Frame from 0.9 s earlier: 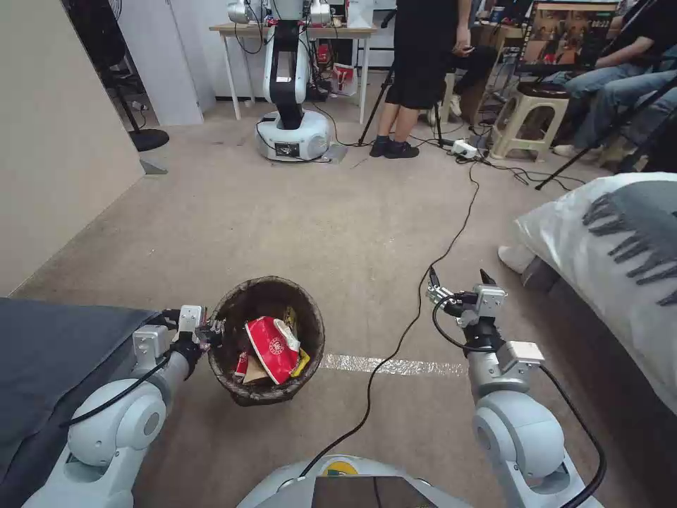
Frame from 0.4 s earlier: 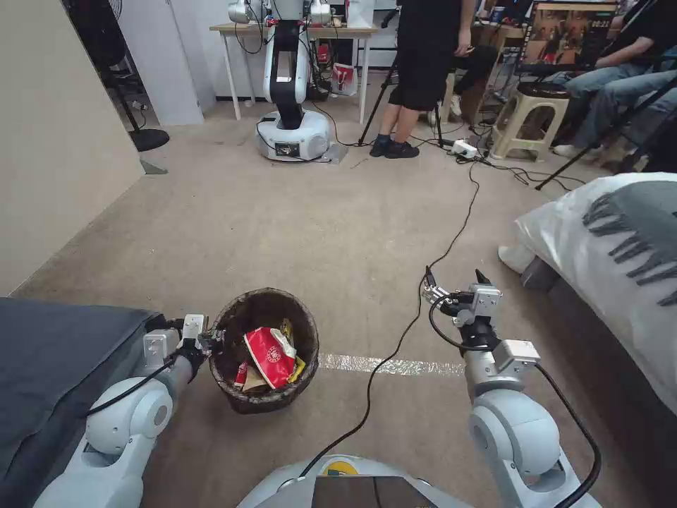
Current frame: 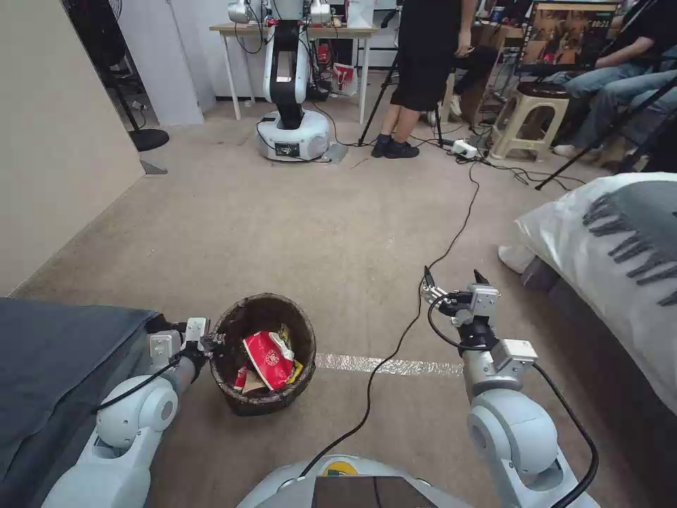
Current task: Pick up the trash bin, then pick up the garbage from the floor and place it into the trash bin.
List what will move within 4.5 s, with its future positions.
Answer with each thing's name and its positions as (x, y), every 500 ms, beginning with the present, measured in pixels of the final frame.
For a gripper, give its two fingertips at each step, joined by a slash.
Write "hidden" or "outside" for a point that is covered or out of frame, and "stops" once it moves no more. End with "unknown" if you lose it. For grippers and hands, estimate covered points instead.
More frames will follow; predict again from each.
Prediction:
robot's left gripper: (228, 325)/(229, 325) (229, 330)/(230, 330) (231, 333)/(232, 333) (232, 331)/(238, 331) (220, 330)/(247, 329) (210, 325)/(248, 324) (199, 302)/(240, 300) (135, 282)/(194, 280) (135, 298)/(196, 296) (136, 298)/(196, 296)
robot's right gripper: (474, 272)/(427, 268) (473, 271)/(426, 267) (474, 271)/(427, 267) (474, 271)/(427, 267) (471, 271)/(424, 267) (469, 271)/(423, 268) (471, 271)/(424, 267) (484, 284)/(434, 279) (487, 300)/(436, 296) (487, 299)/(436, 295)

